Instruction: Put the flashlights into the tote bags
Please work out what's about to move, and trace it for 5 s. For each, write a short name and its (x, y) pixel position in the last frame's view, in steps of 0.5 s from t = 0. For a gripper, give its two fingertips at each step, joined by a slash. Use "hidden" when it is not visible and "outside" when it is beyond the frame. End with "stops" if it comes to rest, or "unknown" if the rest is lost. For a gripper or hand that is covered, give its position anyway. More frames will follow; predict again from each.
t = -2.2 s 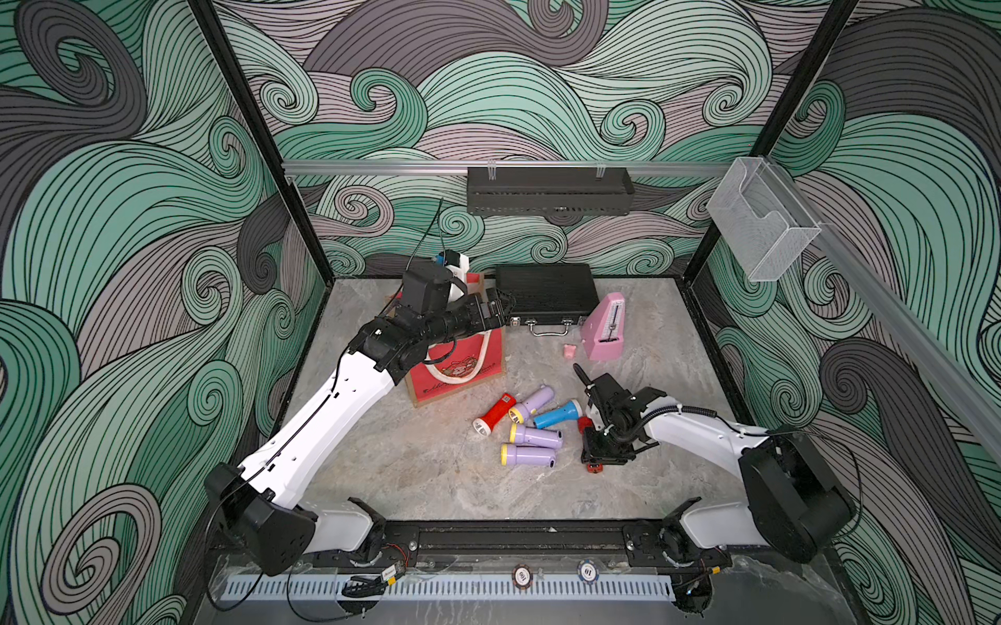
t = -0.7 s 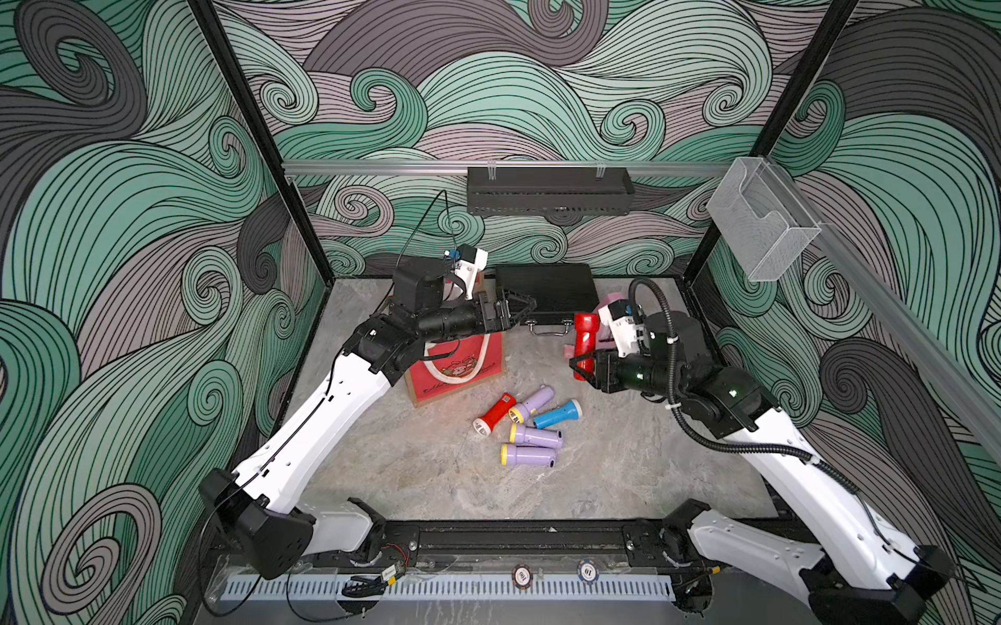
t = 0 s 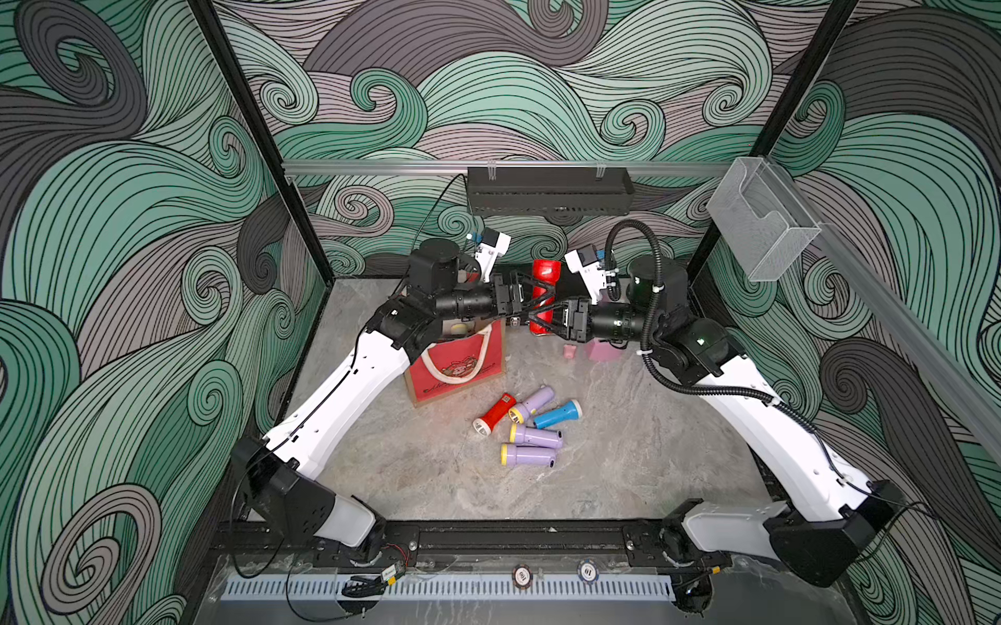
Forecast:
red flashlight: (543, 295) (531, 297) (520, 298) (499, 303) (465, 316) (430, 328) (429, 329) (432, 328) (438, 325) (436, 333) hidden
robot's left gripper: (534, 298)/(554, 291) (545, 296)/(555, 292) (545, 295)/(553, 293) (477, 301)/(490, 296) (428, 308)/(442, 302) (421, 314)/(436, 309) (419, 317)/(434, 312) (421, 321)/(435, 316) (431, 318)/(446, 314) (428, 312)/(444, 309) (443, 300)/(458, 298)
robot's right gripper: (530, 314)/(537, 313) (526, 315)/(533, 314) (526, 315)/(532, 314) (523, 320)/(550, 319) (544, 332)/(579, 336) (549, 340)/(585, 344) (549, 342)/(585, 345) (548, 343)/(585, 347) (551, 347)/(588, 351) stops

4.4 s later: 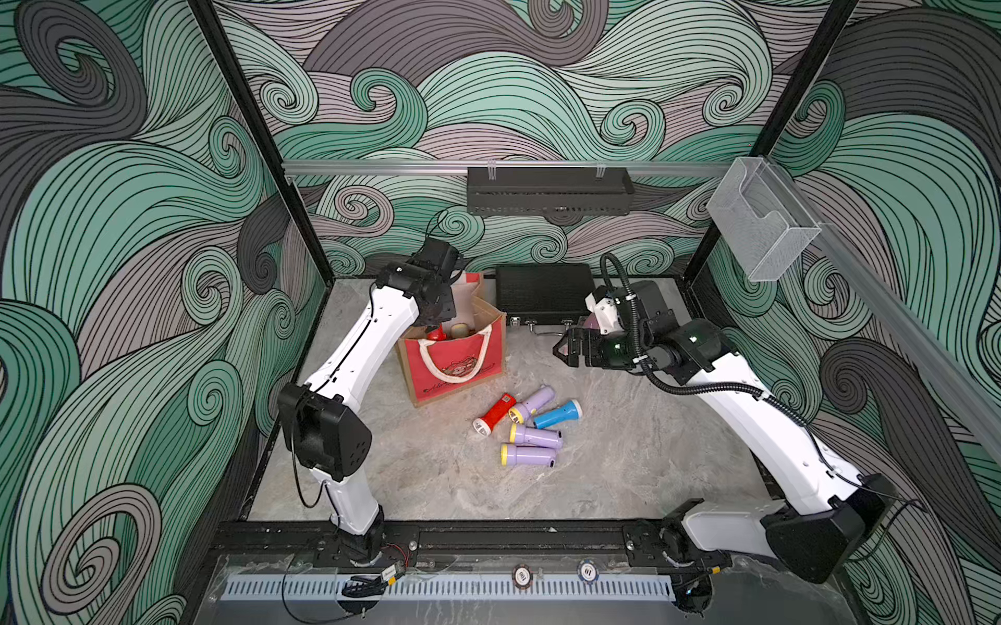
robot's left gripper: (425, 316)/(441, 313) (441, 297)/(457, 294) (445, 320)/(459, 318) (444, 350)/(457, 348) (443, 349)/(456, 346) (429, 336)/(459, 328) (422, 329)/(462, 318) (450, 333)/(490, 331) stops
robot's right gripper: (555, 351)/(592, 354) (557, 349)/(593, 353) (562, 356)/(599, 360) (562, 355)/(599, 360) (561, 356)/(598, 360) (565, 362)/(602, 367) (570, 385)/(609, 392) (573, 404)/(614, 413) (569, 415)/(609, 425) (556, 412)/(592, 423) (550, 408)/(582, 420)

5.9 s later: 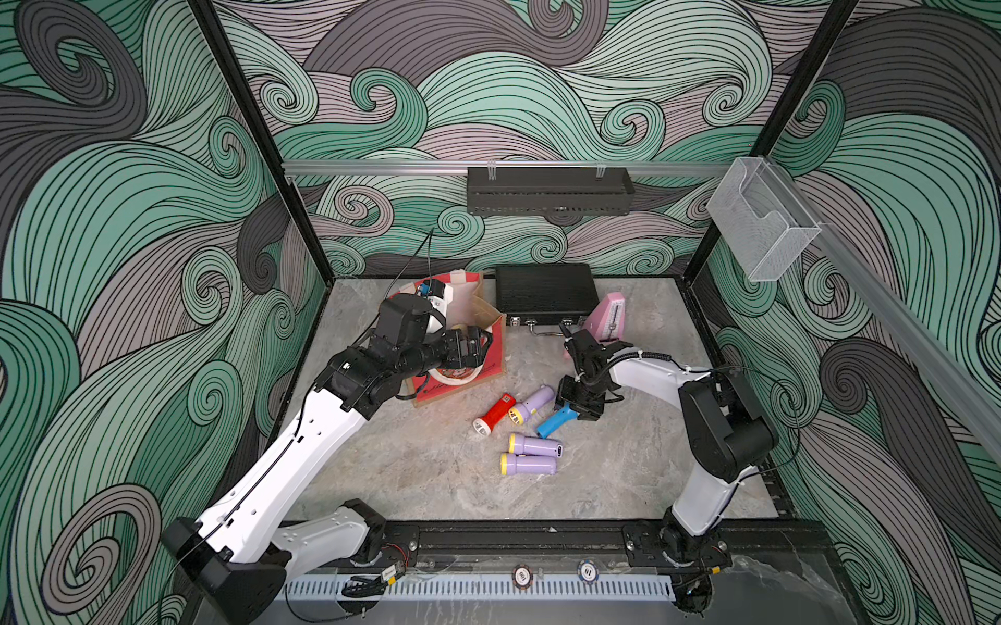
blue flashlight: (558, 419) (561, 419) (561, 419) (559, 419) (565, 412) (571, 394) (562, 322) (552, 295) stops
robot's left gripper: (453, 338)/(492, 338) (453, 338)/(492, 338) (455, 338)/(494, 339) (455, 341)/(494, 343) (454, 341)/(493, 343) (476, 330)/(511, 333) (498, 325)/(528, 326) (510, 310)/(537, 310) (527, 313)/(553, 313) (540, 316)/(557, 317) (542, 315)/(554, 316)
robot's right gripper: (556, 408)/(578, 417) (560, 404)/(588, 412) (554, 403)/(588, 417) (552, 413)/(575, 425) (561, 408)/(573, 414) (562, 386)/(572, 391) (552, 308)/(559, 313) (544, 286)/(549, 291) (540, 285)/(545, 291) stops

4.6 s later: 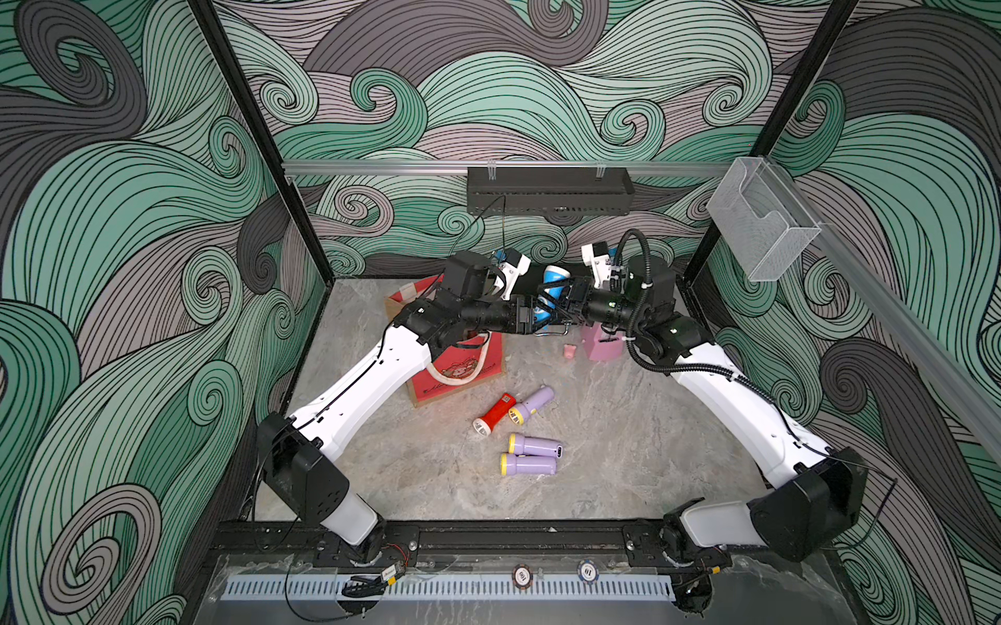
blue flashlight: (549, 298) (547, 302) (546, 303) (544, 303) (525, 308) (481, 314) (445, 321) (446, 331) hidden hidden hidden
robot's left gripper: (540, 315)/(557, 316) (540, 315)/(557, 316) (542, 316)/(553, 317) (540, 317)/(551, 318) (520, 321)/(532, 322) (450, 305)/(464, 302) (442, 314)/(456, 311) (444, 331)/(457, 328) (444, 345)/(457, 342) (441, 344)/(459, 340) (430, 333)/(465, 324)
robot's right gripper: (538, 289)/(543, 294) (536, 292)/(541, 298) (534, 294)/(539, 299) (532, 295)/(538, 301) (524, 297)/(542, 314) (534, 311)/(559, 328) (540, 320)/(568, 336) (544, 328)/(574, 345) (547, 349)/(580, 365) (547, 364)/(583, 379) (533, 377)/(569, 390)

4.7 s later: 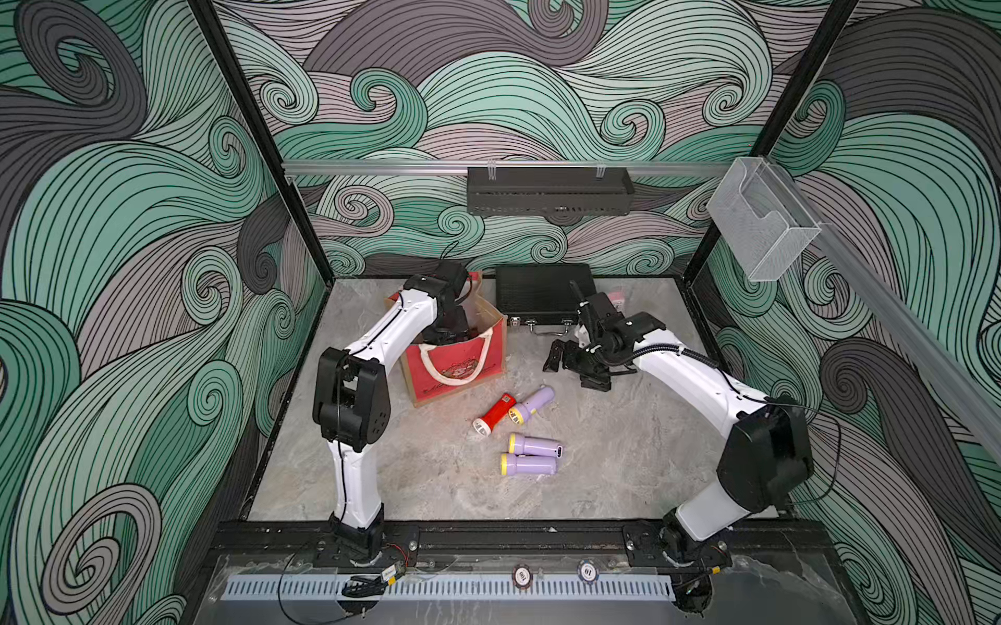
purple flashlight: (532, 405) (532, 405) (532, 405) (532, 405) (540, 413) (550, 414) (542, 362) (534, 314) (530, 309) (525, 312) (524, 315)
robot's left gripper: (437, 340)/(461, 334) (427, 328)/(465, 317) (410, 321)/(451, 310) (425, 319)/(464, 313) (437, 326)/(474, 322) (449, 331)/(482, 327) (464, 330)/(494, 325) (495, 317)/(520, 315) (510, 313)/(533, 310) (527, 313)/(541, 310) (531, 313)/(541, 311)
robot's right gripper: (545, 370)/(580, 384) (527, 382)/(562, 394) (523, 391)/(555, 401) (527, 396)/(553, 404) (536, 399)/(552, 404) (545, 399)/(558, 403) (536, 340)/(547, 344) (532, 288)/(539, 293) (528, 283)/(535, 288) (521, 286)/(527, 291) (519, 288)/(526, 293)

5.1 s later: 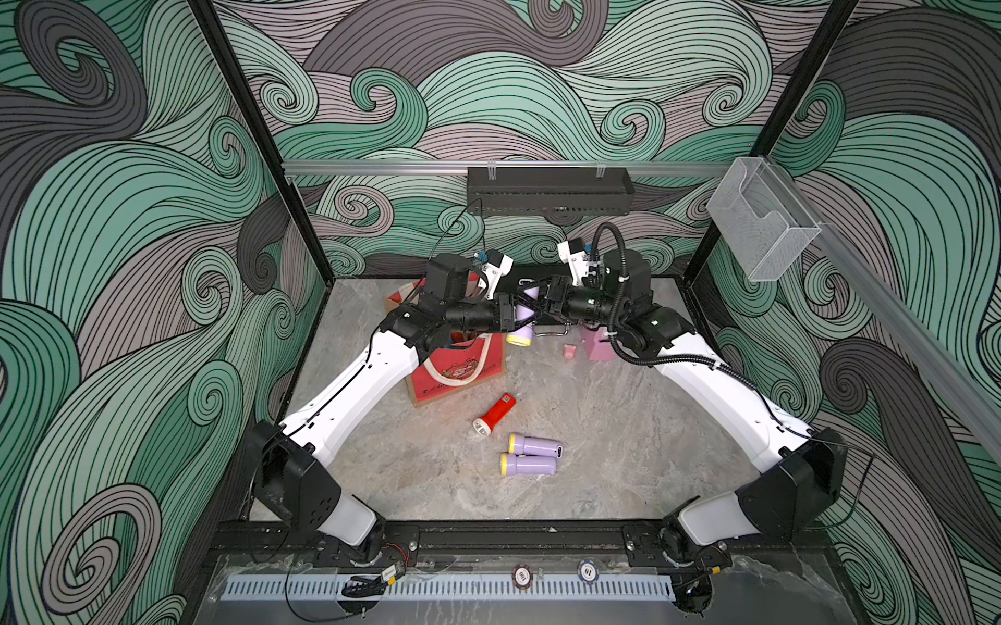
purple flashlight: (524, 316) (494, 318) (464, 320) hidden hidden hidden hidden hidden hidden hidden hidden
robot's left gripper: (530, 314)/(539, 312) (474, 313)/(487, 309) (447, 299)/(461, 295) (445, 316)/(459, 312) (448, 331)/(461, 328) (445, 345)/(458, 342) (438, 340)/(463, 333) (426, 314)/(465, 301) (417, 328)/(456, 317) (414, 334)/(454, 323) (412, 340)/(452, 330)
robot's right gripper: (518, 289)/(526, 295) (525, 290)/(548, 304) (534, 306)/(563, 322) (537, 310)/(566, 326) (537, 314)/(567, 330) (538, 315)/(569, 332) (541, 322)/(573, 340) (519, 366)/(555, 381) (498, 382)/(532, 397) (498, 394)/(525, 410) (496, 400)/(515, 412)

